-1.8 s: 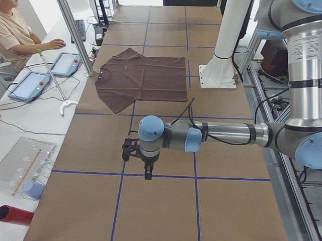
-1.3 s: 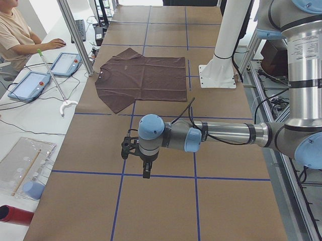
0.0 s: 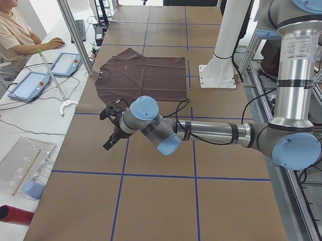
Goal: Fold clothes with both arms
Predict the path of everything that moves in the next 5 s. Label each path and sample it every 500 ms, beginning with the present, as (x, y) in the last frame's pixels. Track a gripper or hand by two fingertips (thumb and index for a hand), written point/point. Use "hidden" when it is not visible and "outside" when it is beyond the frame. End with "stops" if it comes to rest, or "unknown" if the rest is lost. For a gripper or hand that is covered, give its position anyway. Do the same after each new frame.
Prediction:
robot's right gripper: (144, 6)/(142, 2) (131, 25)/(131, 21) (125, 41)/(126, 37) (128, 49)/(129, 45) (129, 50)/(130, 47) (130, 51)/(130, 48) (129, 49)/(129, 49) (126, 52)/(126, 52) (127, 60)/(127, 60) (127, 62)/(127, 62) (126, 62)/(126, 62)

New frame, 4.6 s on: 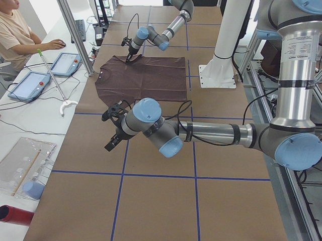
robot's left gripper: (108, 147)/(121, 133) (108, 147)/(121, 133) (108, 146)/(121, 133) (106, 136)/(120, 124) (108, 118)/(116, 107) (107, 110)/(109, 103) (109, 110)/(110, 104) (113, 113)/(113, 107) (114, 113)/(115, 108) (115, 112)/(115, 108) (115, 105)/(115, 105)
robot's right gripper: (127, 62)/(127, 62) (125, 62)/(125, 62) (124, 62)/(125, 62) (119, 51)/(121, 47) (120, 28)/(121, 22) (126, 19)/(126, 15) stops

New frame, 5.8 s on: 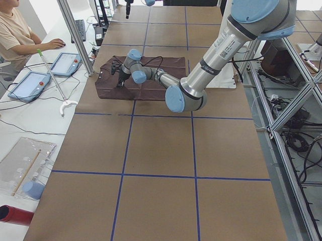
human hand on the left: (60, 41)/(66, 44) (60, 41)/(66, 44) (60, 41)/(66, 44) (54, 35)/(59, 36) (42, 21)/(45, 21) (30, 7)/(30, 5) (26, 3)/(25, 0) (27, 3)/(26, 0) (27, 4)/(26, 0) (26, 5)/(25, 1) (24, 6)/(24, 1)
robot's left gripper: (118, 87)/(118, 87) (118, 88)/(119, 85) (125, 85)/(127, 76) (146, 86)/(148, 75) (171, 93)/(171, 82) (182, 100)/(181, 93) (184, 101)/(183, 95) stops
robot's right gripper: (127, 20)/(127, 15) (127, 20)/(127, 15) (131, 25)/(133, 21) (154, 36)/(156, 33) (175, 46)/(177, 43) stops

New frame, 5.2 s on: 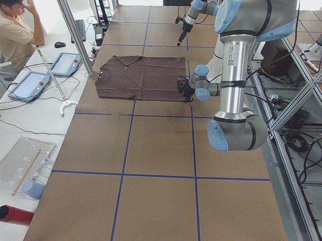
human hand on the left: (24, 7)/(24, 1) (24, 6)/(24, 1) (24, 6)/(24, 1) (24, 6)/(24, 1) (23, 5)/(23, 1) (23, 5)/(23, 1) (23, 4)/(22, 1) (22, 4)/(22, 1) (25, 5)/(25, 1) (34, 5)/(35, 1) (31, 5)/(32, 1)
robot's left gripper: (185, 102)/(184, 96) (185, 101)/(184, 97) (184, 98)/(184, 98) (184, 95)/(184, 95) (182, 94)/(182, 94) (181, 93)/(181, 93) (180, 93)/(180, 93) (180, 93)/(180, 93) (180, 93)/(180, 93) (180, 92)/(180, 91) (187, 74)/(187, 74)
robot's right gripper: (177, 46)/(179, 43) (177, 46)/(179, 43) (177, 47)/(179, 43) (177, 51)/(179, 48) (179, 54)/(180, 51) (181, 57)/(182, 54) (182, 58)/(183, 55) (182, 59)/(183, 57) (182, 58)/(183, 58) (182, 56)/(182, 56) (188, 41)/(188, 41)

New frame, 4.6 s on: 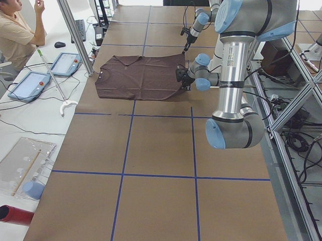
brown T-shirt: (141, 77) (146, 76) (151, 74) (151, 74) (147, 75) (144, 76) stops
human hand on the left: (36, 5)/(38, 1) (29, 5)/(29, 1) (22, 6)/(21, 2) (18, 7)/(16, 2) (17, 7)/(14, 2) (19, 14)/(16, 11) (23, 27)/(22, 27) (27, 40)/(28, 43) (31, 48)/(33, 51) (34, 46)/(38, 47) (38, 44)/(43, 43)
robot's left gripper: (181, 88)/(181, 88) (192, 68)/(192, 68) (192, 64)/(192, 64) (163, 66)/(163, 66) (138, 76)/(138, 76) (127, 86)/(127, 86) (124, 92)/(124, 92) (124, 93)/(124, 92) (125, 93)/(126, 88) (140, 93)/(143, 83) (155, 96)/(155, 90)
robot's right gripper: (183, 53)/(183, 53) (191, 36)/(191, 36) (188, 30)/(188, 30) (170, 30)/(170, 30) (151, 36)/(151, 36) (140, 49)/(140, 49) (138, 52)/(138, 52) (138, 52)/(138, 52) (136, 52)/(138, 49) (136, 47)/(138, 41) (137, 47)/(139, 41)

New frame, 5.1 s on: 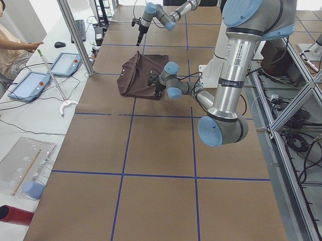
brown T-shirt: (143, 76) (143, 76) (143, 76) (143, 77) (141, 79) (135, 82) (130, 86) (127, 88) stops
human hand on the left: (38, 44)/(44, 43) (38, 44)/(44, 42) (38, 44)/(44, 42) (39, 43)/(45, 42) (39, 43)/(45, 42) (39, 43)/(44, 41) (39, 43)/(43, 41) outside outside outside (24, 49)/(27, 53)
robot's left gripper: (155, 96)/(156, 91) (157, 98)/(157, 95) (159, 99)/(159, 96) (160, 98)/(160, 98) (151, 101)/(151, 101) (115, 107)/(115, 107) (99, 98)/(99, 98) (100, 101)/(104, 95) (101, 102)/(107, 93) stops
robot's right gripper: (137, 46)/(139, 41) (137, 47)/(139, 41) (137, 47)/(139, 41) (137, 47)/(139, 41) (137, 47)/(139, 41) (137, 46)/(138, 41) (136, 46)/(138, 41) (131, 57)/(134, 52) (134, 67)/(136, 63) (136, 69)/(138, 66) (137, 70)/(139, 67)

